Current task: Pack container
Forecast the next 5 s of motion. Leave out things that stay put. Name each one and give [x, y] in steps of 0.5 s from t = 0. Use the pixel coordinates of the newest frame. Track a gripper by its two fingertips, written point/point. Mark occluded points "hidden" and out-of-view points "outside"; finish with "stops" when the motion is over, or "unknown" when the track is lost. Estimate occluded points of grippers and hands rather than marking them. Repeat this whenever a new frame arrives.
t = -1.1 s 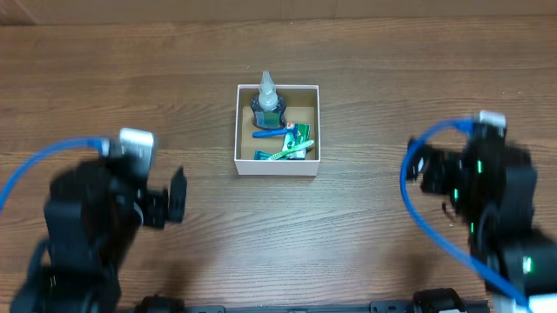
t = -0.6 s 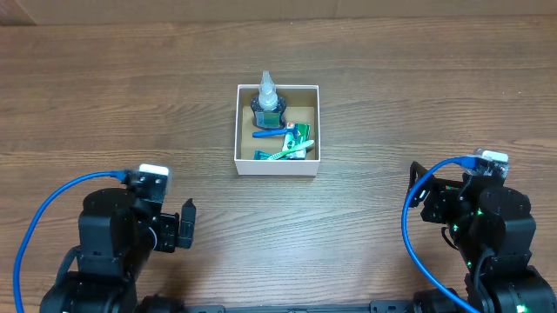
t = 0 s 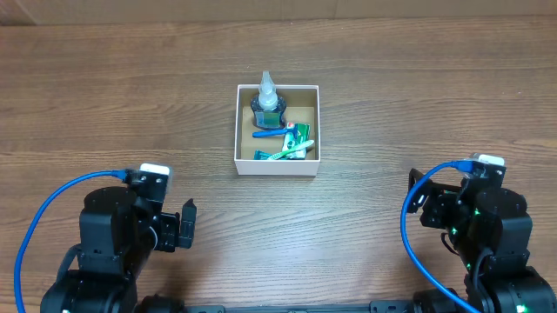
robot's left gripper: [136, 193]/[190, 202] [136, 193]/[190, 202] [137, 193]/[190, 202] [137, 193]/[190, 202] [137, 193]/[190, 202] [137, 193]/[190, 202] [137, 193]/[190, 202] [137, 193]/[190, 202] [130, 199]/[186, 208] [145, 176]/[197, 182] [134, 170]/[190, 174]
robot's right gripper: [412, 172]/[462, 180] [423, 173]/[478, 176] [417, 166]/[473, 162] [413, 168]/[469, 162] [398, 172]/[449, 166] [399, 175]/[448, 172] stops

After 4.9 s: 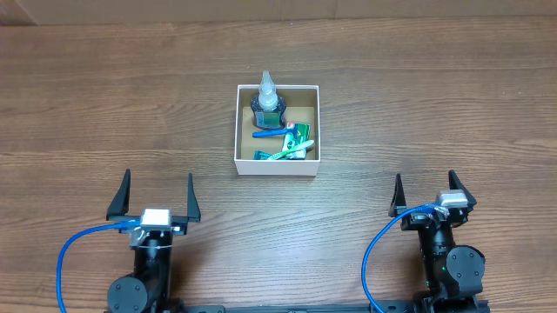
robot's left gripper: [132, 170]/[189, 173] [151, 181]/[200, 187] [146, 182]/[195, 186] stops

